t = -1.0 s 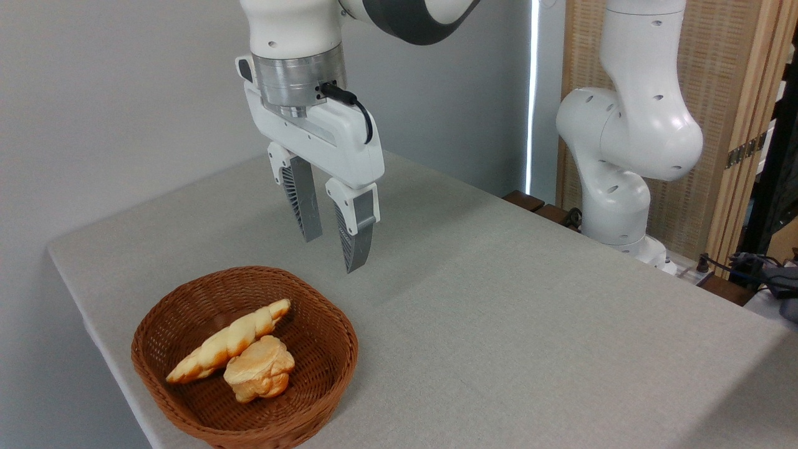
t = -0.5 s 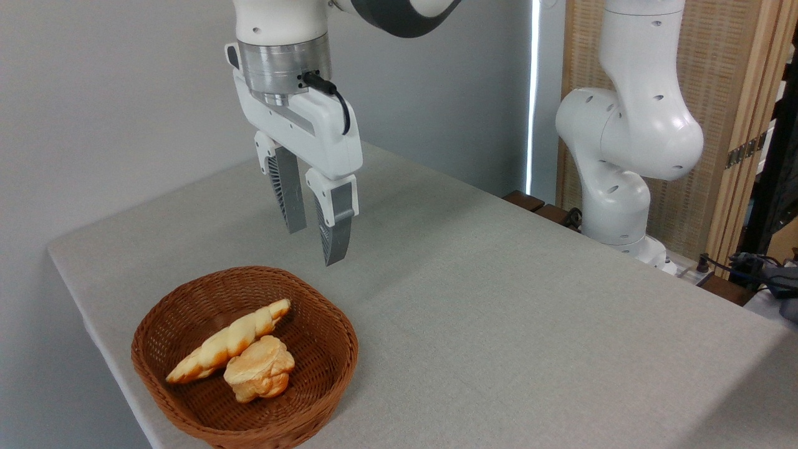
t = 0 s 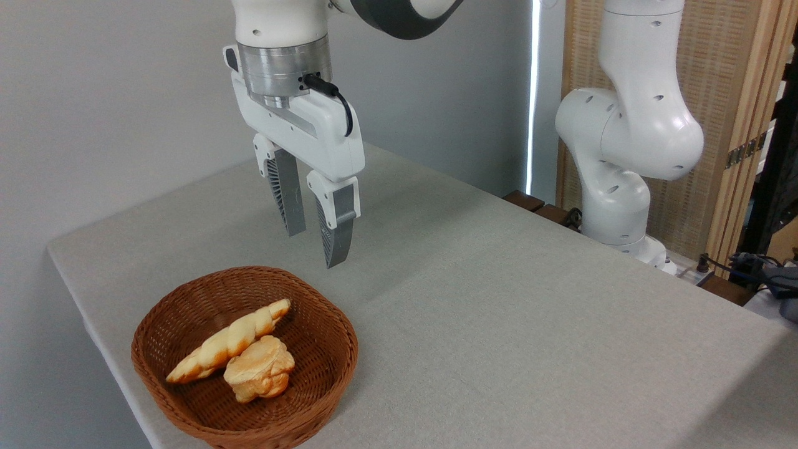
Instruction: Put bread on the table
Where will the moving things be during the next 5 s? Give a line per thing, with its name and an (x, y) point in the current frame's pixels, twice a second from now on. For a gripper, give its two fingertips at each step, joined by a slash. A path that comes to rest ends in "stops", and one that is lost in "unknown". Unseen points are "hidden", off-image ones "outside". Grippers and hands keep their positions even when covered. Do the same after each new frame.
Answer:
robot gripper: (297, 233)/(335, 266) (298, 241)/(337, 273) (281, 265)/(319, 301) (254, 293)/(289, 330) (252, 313)/(283, 348) (267, 322)/(270, 363) (286, 332)/(267, 378) (286, 346)/(263, 394) (279, 348)/(256, 398) (271, 348)/(252, 394) (271, 346)/(256, 384)

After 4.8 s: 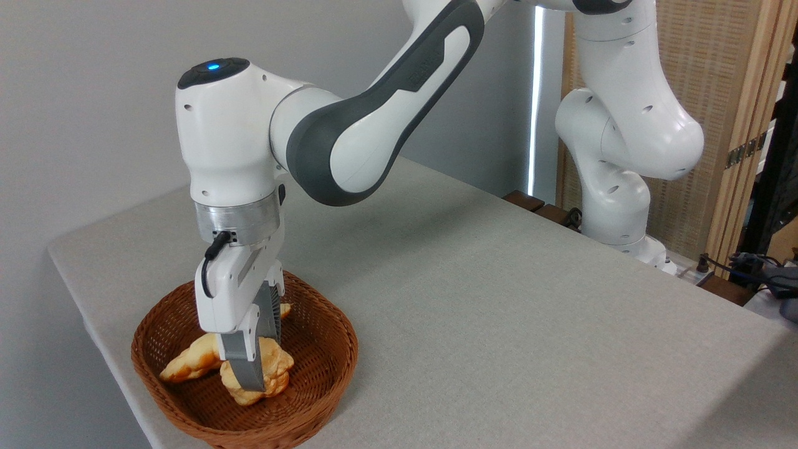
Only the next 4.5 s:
round puffy bread roll: (257, 370) (262, 355) (268, 340) (279, 288) (318, 262) (348, 260) (362, 265) (365, 275) stops
long twisted bread: (226, 343) (225, 346) (224, 349) (244, 374) stops
robot gripper: (269, 353)/(253, 390) (273, 335)/(260, 374) (277, 317)/(267, 358) (287, 267)/(292, 302) (312, 246)/(337, 273) (343, 247)/(364, 271) (357, 251)/(376, 276) (356, 253)/(378, 282) (350, 251)/(378, 283) (320, 243)/(350, 277)

